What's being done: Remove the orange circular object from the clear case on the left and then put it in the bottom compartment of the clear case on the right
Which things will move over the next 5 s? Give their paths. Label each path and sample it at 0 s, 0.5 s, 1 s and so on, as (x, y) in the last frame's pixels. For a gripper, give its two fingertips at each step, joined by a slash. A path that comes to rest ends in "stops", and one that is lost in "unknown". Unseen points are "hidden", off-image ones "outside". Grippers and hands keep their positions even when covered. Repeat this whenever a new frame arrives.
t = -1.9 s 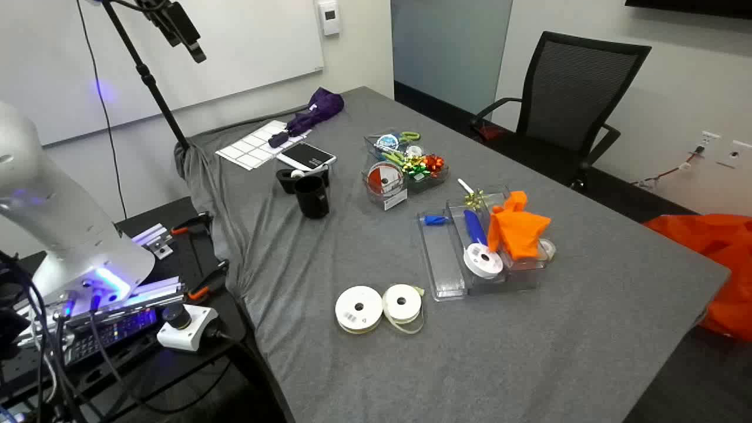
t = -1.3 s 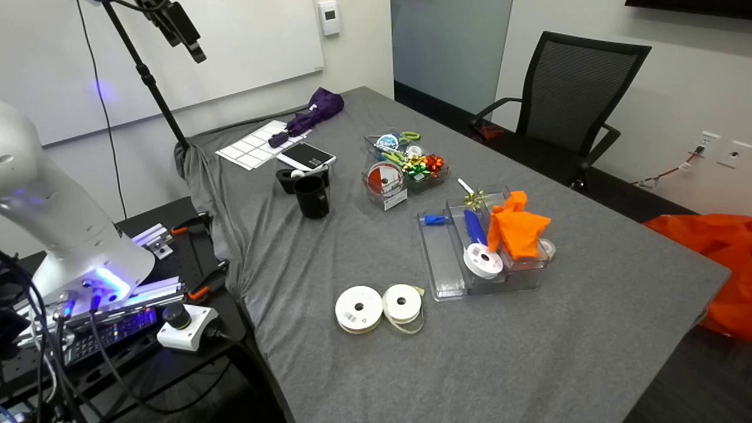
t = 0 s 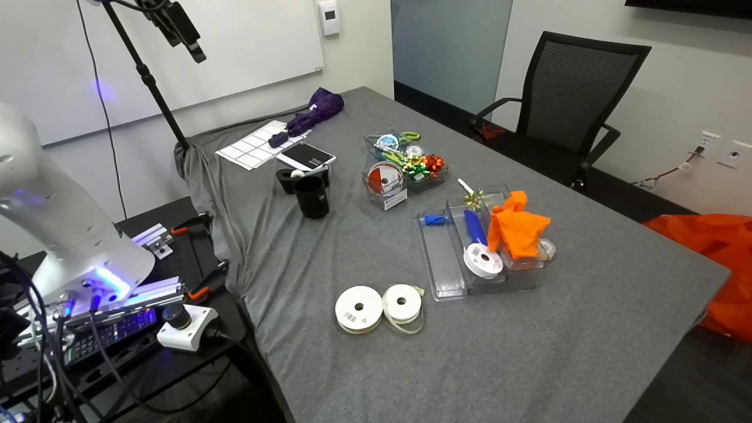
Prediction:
gripper: (202, 57)/(179, 44) (202, 57)/(179, 44) (220, 44)/(203, 27) (273, 49)/(269, 26) (299, 64)/(306, 39) (300, 65)/(309, 41) (325, 82)/(345, 67) (353, 95)/(361, 87) (387, 87)/(385, 79) (389, 89)/(386, 76) (396, 121)/(392, 98)

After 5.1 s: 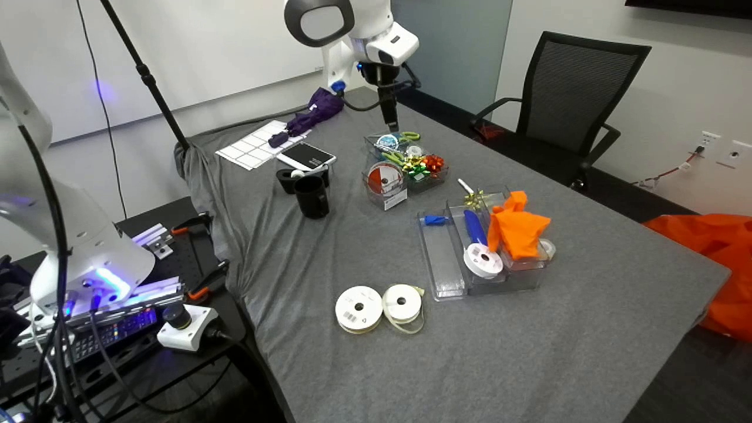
orange and white ribbon spool: (383, 179) (383, 179) (383, 179) (383, 179) (383, 180) (383, 176) (383, 160) (405, 165) (426, 174) (443, 206) (449, 228)
gripper: (396, 129)/(393, 106) (393, 149)/(391, 127) (390, 164)/(390, 143) (391, 175)/(390, 159) (391, 177)/(390, 171) (393, 175)/(392, 169) (388, 150)/(387, 144) (404, 139)/(402, 132) (435, 159)/(430, 155) (454, 191)/(445, 189) (458, 214)/(448, 213)

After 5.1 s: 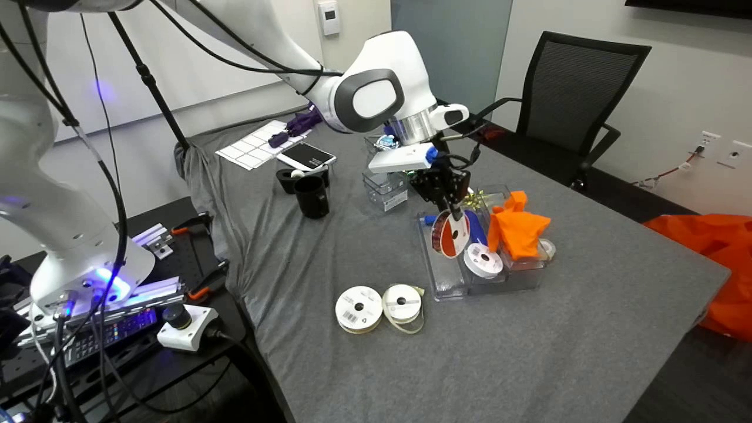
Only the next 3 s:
orange and white ribbon spool: (450, 233) (457, 241) (454, 243) (449, 247) (439, 253) (428, 261) (417, 268)
gripper: (458, 216)/(448, 216) (463, 222)/(452, 223) (454, 223)/(444, 225) (447, 227)/(435, 229) (454, 223)/(424, 228) (456, 221)/(420, 227) (444, 225)/(412, 219)

